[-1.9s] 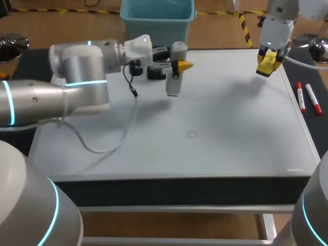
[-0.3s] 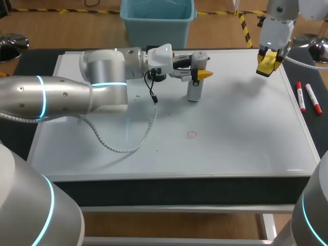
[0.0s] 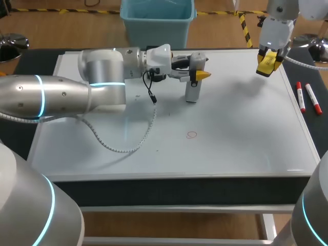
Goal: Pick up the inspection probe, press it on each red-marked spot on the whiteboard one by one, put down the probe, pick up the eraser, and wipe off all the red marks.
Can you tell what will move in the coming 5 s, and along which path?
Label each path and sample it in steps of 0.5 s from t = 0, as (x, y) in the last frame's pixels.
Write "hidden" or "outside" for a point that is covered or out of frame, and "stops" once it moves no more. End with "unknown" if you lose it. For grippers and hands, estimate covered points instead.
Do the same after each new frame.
grey inspection probe: (195, 77) (195, 78) (193, 75) (180, 66) (142, 64) (105, 62) (90, 63) stops
yellow whiteboard eraser: (267, 64) (267, 64) (267, 64) (267, 64) (267, 64) (257, 66) (223, 76) (206, 87) (195, 93) (198, 93) (210, 91)
robot's left gripper: (205, 66) (205, 67) (205, 65) (190, 51) (150, 51) (105, 46) (96, 48) stops
robot's right gripper: (269, 65) (269, 65) (269, 65) (269, 65) (269, 65) (263, 67) (226, 76) (204, 89) (195, 94) (198, 95) (209, 94)

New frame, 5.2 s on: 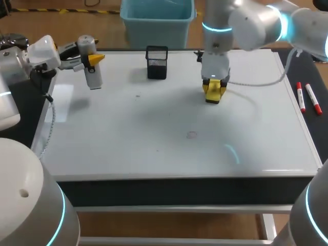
grey inspection probe: (90, 63) (90, 63) (90, 63) (90, 63) (90, 63) (90, 63) (90, 63) (90, 63) (90, 63) (90, 63) (106, 68)
yellow whiteboard eraser: (214, 91) (218, 80) (208, 80) (190, 92) (199, 90) (209, 88) (227, 78) (254, 63) (266, 58) (269, 57) (269, 57)
robot's left gripper: (96, 48) (96, 48) (96, 48) (96, 48) (96, 48) (96, 48) (96, 48) (96, 48) (96, 48) (96, 48) (111, 54)
robot's right gripper: (214, 92) (220, 82) (210, 81) (191, 92) (189, 96) (205, 92) (225, 80) (257, 63) (269, 60) stops

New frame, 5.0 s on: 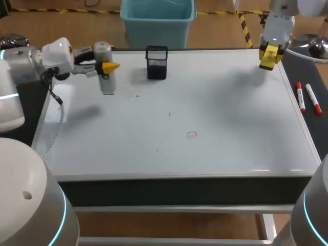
grey inspection probe: (106, 68) (145, 89) (177, 101) (194, 110) (196, 112) (195, 113) (192, 107) (177, 93) (147, 82) (117, 71) (102, 64)
robot's left gripper: (111, 54) (152, 76) (189, 90) (207, 97) (208, 102) (206, 103) (206, 100) (187, 79) (148, 64) (115, 55) (106, 48)

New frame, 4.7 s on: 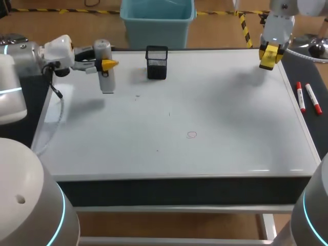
grey inspection probe: (105, 67) (100, 63) stops
yellow whiteboard eraser: (269, 57) (268, 57) (232, 82) (196, 110) (188, 125) (187, 131) (190, 132) (197, 130) (212, 121) (223, 101) (220, 78)
robot's left gripper: (112, 54) (105, 49) stops
robot's right gripper: (270, 59) (270, 59) (232, 77) (194, 112) (186, 124) (186, 132) (188, 134) (197, 131) (212, 125) (225, 103) (223, 77)

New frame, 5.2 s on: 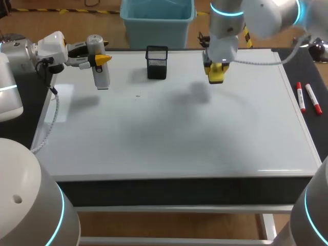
grey inspection probe: (99, 62) (99, 62) (99, 62) (99, 62) (99, 62) (99, 62) (99, 62) (99, 62) (99, 62) (103, 61) (117, 43)
yellow whiteboard eraser: (215, 71) (207, 61) (198, 64) (196, 67) (196, 69) stops
robot's left gripper: (105, 49) (105, 49) (105, 49) (105, 49) (105, 49) (105, 49) (105, 49) (105, 49) (105, 49) (106, 51) (123, 31)
robot's right gripper: (216, 71) (207, 62) (199, 64) (196, 67) (196, 71) (198, 67) (216, 53) (239, 37) (254, 32) stops

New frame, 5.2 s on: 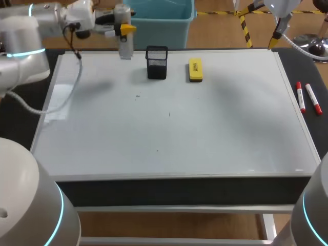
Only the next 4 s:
grey inspection probe: (125, 32) (138, 25) (150, 23) (157, 28) (157, 35) (156, 41) (156, 44) (156, 47) (156, 50)
robot's left gripper: (131, 21) (146, 4) (159, 11) (165, 15) (165, 24) (163, 28) (164, 32) (165, 35) (165, 35)

